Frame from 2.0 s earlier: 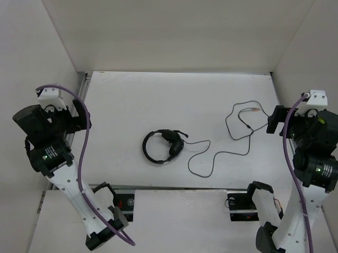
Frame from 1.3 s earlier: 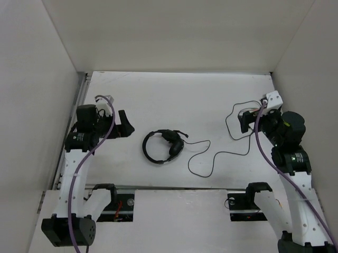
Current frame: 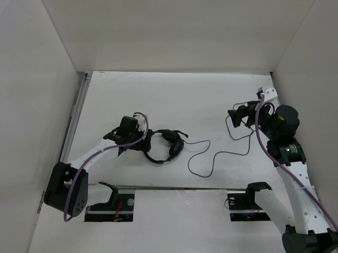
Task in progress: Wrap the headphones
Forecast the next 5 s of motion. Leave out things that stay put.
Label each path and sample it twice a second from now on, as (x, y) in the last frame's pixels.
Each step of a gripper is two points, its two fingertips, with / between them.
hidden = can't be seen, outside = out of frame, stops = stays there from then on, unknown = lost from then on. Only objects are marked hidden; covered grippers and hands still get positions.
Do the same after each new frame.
black wired headset: (165, 146) (165, 146) (165, 146) (166, 146) (167, 146) (168, 148) (167, 150) (163, 144) (165, 142) (169, 129) (175, 102)
robot's left gripper: (136, 144)/(150, 147) (138, 146)/(149, 149) (141, 146)/(148, 149) (144, 144)/(149, 147) (146, 145)/(151, 147) (147, 147)/(152, 150) (146, 145)/(148, 146) (141, 142)/(148, 143) (143, 145)/(146, 145) (145, 143)/(146, 143) (155, 88)/(157, 89)
robot's right gripper: (228, 110)/(247, 102) (230, 109)/(248, 102) (231, 109)/(250, 102) (234, 108)/(253, 101) (236, 107)/(256, 100) (236, 106)/(256, 99) (237, 105)/(257, 99) (238, 104)/(258, 98) (239, 104)/(259, 98) (236, 107)/(254, 99) (217, 116)/(232, 105)

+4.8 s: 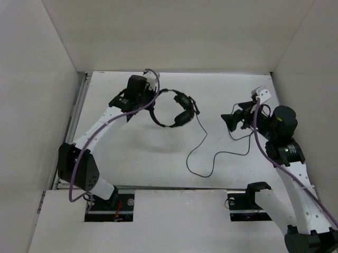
black wired headset: (174, 108) (176, 88) (176, 72) (170, 58) (160, 35) (150, 30) (163, 60) (181, 84) (195, 98) (202, 106) (216, 115)
robot's left gripper: (153, 103)/(155, 103) (154, 80)/(156, 81) (153, 64)/(155, 64) (146, 53)/(148, 53) (137, 36)/(139, 36) (126, 36)/(127, 35) (131, 63)/(133, 63) (169, 84)/(171, 85) (169, 87)/(170, 87) (189, 96)/(190, 97) (198, 95)/(199, 97)
robot's right gripper: (221, 114)/(237, 104) (199, 116)/(211, 101) (187, 114)/(198, 99) (183, 109)/(192, 97) (177, 118)/(177, 117) (183, 117)/(183, 117) (224, 79)/(224, 79) (207, 45)/(207, 45) (212, 45)/(212, 45) (225, 44)/(225, 44) (235, 54)/(235, 54)

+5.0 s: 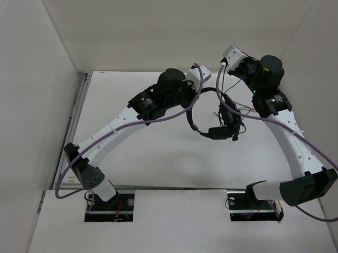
black wired headset: (216, 115) (222, 107) (230, 92) (243, 85) (245, 62) (234, 40) (218, 28) (208, 46) (207, 92) (201, 106) (207, 120)
robot's left gripper: (198, 95)/(199, 97) (206, 86)/(207, 88) (209, 70)/(211, 71) (221, 65)/(223, 67) (220, 48)/(222, 49) (203, 29)/(205, 29) (179, 15)/(181, 15) (178, 36)/(179, 37) (185, 80)/(186, 81) (177, 92)/(179, 93) (189, 103)/(191, 104)
robot's right gripper: (235, 54)/(235, 54) (230, 67)/(230, 67) (217, 80)/(217, 80) (215, 84)/(215, 84) (208, 93)/(208, 92) (200, 106)/(199, 105) (196, 111)/(196, 111) (196, 111)/(196, 111) (209, 91)/(209, 91) (225, 89)/(225, 89) (223, 86)/(223, 86)

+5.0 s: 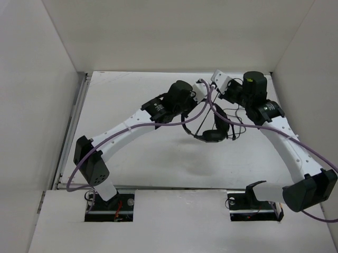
black wired headset: (208, 122) (216, 112) (229, 104) (232, 77) (225, 39) (220, 32) (211, 47) (202, 76) (192, 95) (204, 109) (216, 107)
robot's left gripper: (191, 104)/(192, 105) (198, 93)/(200, 94) (214, 81)/(215, 82) (224, 56)/(225, 58) (192, 26)/(195, 27) (186, 25)/(189, 25) (181, 36)/(183, 36) (182, 77)/(183, 78) (171, 78)/(172, 79) (187, 94)/(188, 95) (199, 89)/(200, 90)
robot's right gripper: (223, 86)/(223, 86) (224, 81)/(224, 81) (218, 85)/(220, 84) (207, 97)/(207, 96) (198, 122)/(198, 120) (194, 128)/(194, 128) (191, 122)/(191, 122) (207, 107)/(207, 107) (227, 93)/(227, 93) (229, 82)/(229, 82) (234, 79)/(234, 79)

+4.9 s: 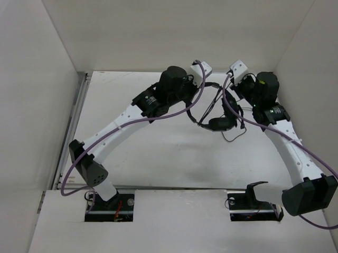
black wired headset: (214, 108) (225, 105) (244, 95) (245, 61) (229, 32) (215, 28) (208, 71) (198, 98) (201, 113) (221, 115) (234, 106)
robot's left gripper: (197, 89)/(199, 90) (208, 87)/(209, 89) (227, 69)/(229, 71) (220, 41)/(222, 42) (193, 19)/(196, 19) (179, 17)/(182, 17) (182, 55)/(184, 56) (180, 78)/(181, 80) (187, 93)/(188, 95) (206, 90)/(207, 92) (217, 80)/(219, 82)
robot's right gripper: (235, 80)/(235, 80) (231, 75)/(231, 75) (215, 89)/(216, 88) (206, 105)/(206, 104) (198, 118)/(198, 117) (194, 125)/(194, 125) (204, 102)/(204, 102) (224, 94)/(224, 94) (239, 82)/(239, 82) (249, 77)/(249, 77) (231, 80)/(231, 80)

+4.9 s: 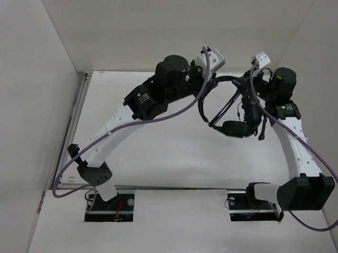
black wired headset: (232, 108) (254, 89) (253, 59) (241, 41) (228, 23) (219, 46) (208, 88) (213, 100) (213, 105) (214, 110) (211, 108)
robot's left gripper: (217, 81)/(218, 83) (232, 59)/(234, 61) (223, 33)/(226, 34) (207, 12)/(209, 13) (192, 9)/(194, 9) (191, 31)/(193, 32) (191, 67)/(192, 68) (196, 78)/(198, 80) (203, 89)/(204, 90) (199, 92)/(201, 93) (196, 89)/(197, 90)
robot's right gripper: (233, 80)/(233, 80) (212, 92)/(213, 91) (205, 103)/(205, 102) (200, 113)/(200, 111) (198, 116)/(198, 116) (205, 99)/(206, 98) (230, 98)/(230, 98) (239, 85)/(239, 85) (236, 83)/(237, 83) (232, 92)/(237, 85) (235, 96)/(240, 89)

